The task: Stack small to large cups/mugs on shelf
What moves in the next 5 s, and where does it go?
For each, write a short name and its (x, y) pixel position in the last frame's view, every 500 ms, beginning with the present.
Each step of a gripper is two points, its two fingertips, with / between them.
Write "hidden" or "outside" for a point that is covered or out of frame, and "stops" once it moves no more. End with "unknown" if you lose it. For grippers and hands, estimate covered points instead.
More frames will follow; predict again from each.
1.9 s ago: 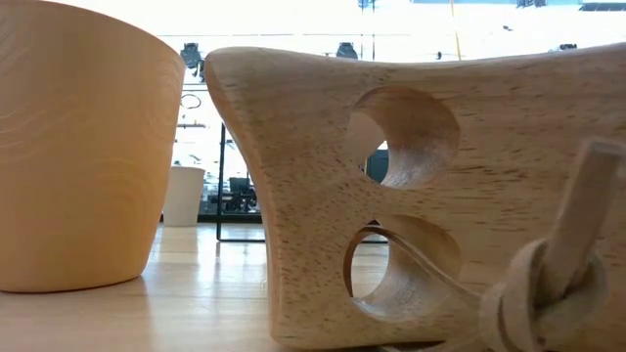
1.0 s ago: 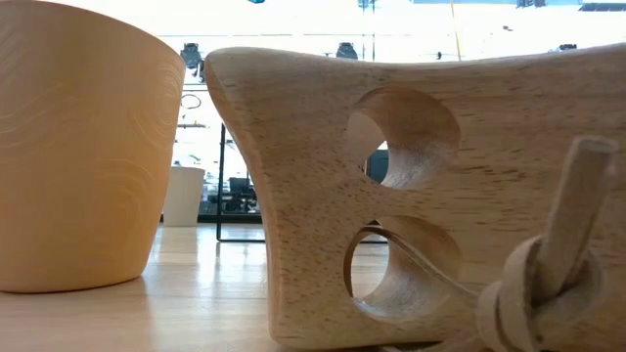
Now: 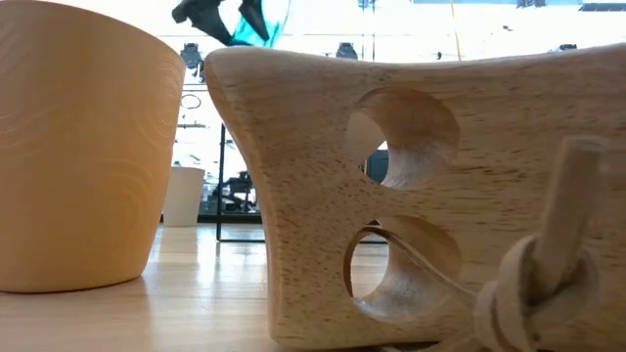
translucent blue cup: (260, 23) (276, 54) hidden hidden hidden hidden hidden hidden hidden hidden hidden
left gripper: (267, 40)/(245, 47) (281, 73)/(260, 79) (289, 95)/(269, 99) (290, 106)/(272, 110) (290, 110)/(272, 113) (291, 110)/(271, 115) (296, 108)/(264, 119) (289, 102)/(256, 120) (281, 95)/(248, 121) (248, 75)/(226, 102) (204, 48)/(186, 75)

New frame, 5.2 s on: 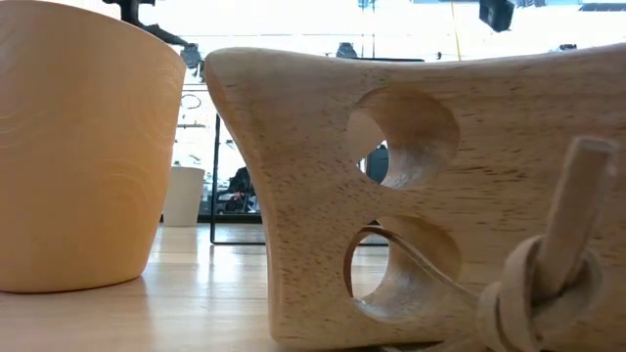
right gripper: outside (474, 47)/(477, 63) (471, 83)/(494, 90) (448, 112)/(479, 117) (425, 123)/(451, 128) (416, 132)/(433, 135) (420, 127)/(431, 130) outside outside outside outside

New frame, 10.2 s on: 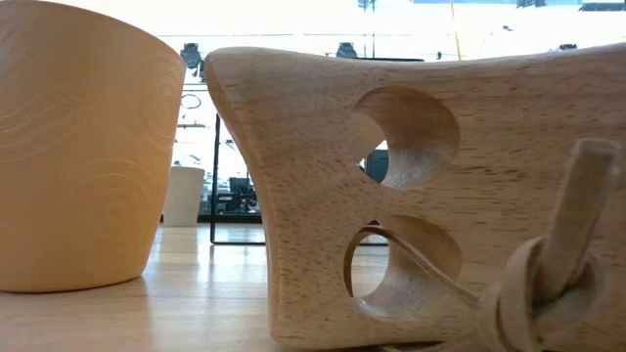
white mug: hidden hidden hidden hidden (258, 5) (266, 25) hidden hidden hidden hidden hidden
left gripper: outside outside outside outside (230, 23)/(225, 29) (236, 51)/(231, 56) (248, 75)/(242, 79) (256, 91)/(250, 95) (259, 96)/(252, 100) (262, 98)/(251, 104) (268, 94)/(246, 104)

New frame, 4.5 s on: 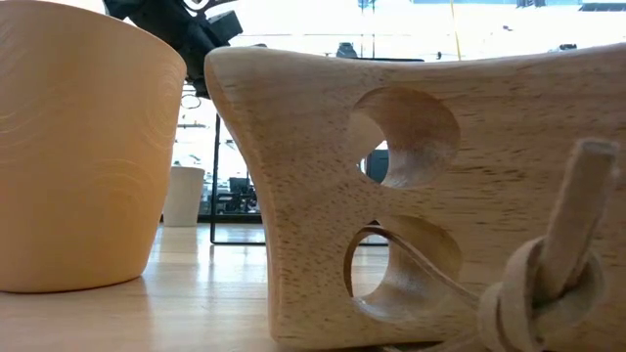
left gripper: (262, 98)/(251, 104) (268, 94)/(246, 104) (254, 74)/(231, 90) (219, 28)/(200, 33) outside outside outside outside outside outside outside
right gripper: outside outside outside outside outside outside outside outside (484, 98)/(538, 93) (528, 103)/(592, 93) (541, 137)/(596, 132)

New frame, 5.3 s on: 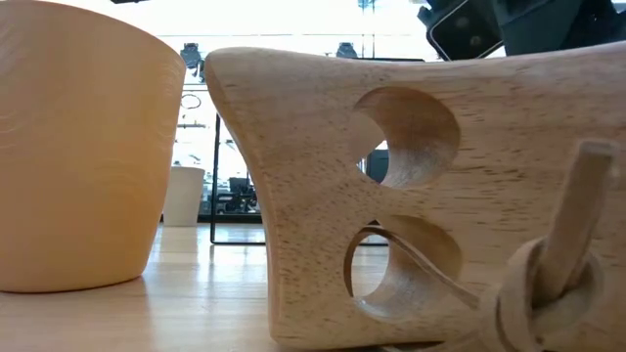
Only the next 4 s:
wooden mug with leather strap: (460, 196) (458, 195) (451, 193) (468, 161) (531, 69) (524, 25) (508, 18) (482, 27) (456, 37)
right gripper: (553, 152)/(602, 147) (561, 152)/(596, 147) (561, 147)/(586, 142) (538, 127)/(565, 122) (509, 15)/(530, 10) (500, 9)/(520, 4) (477, 11)/(495, 6) (448, 21)/(466, 16) (419, 31)/(436, 25)

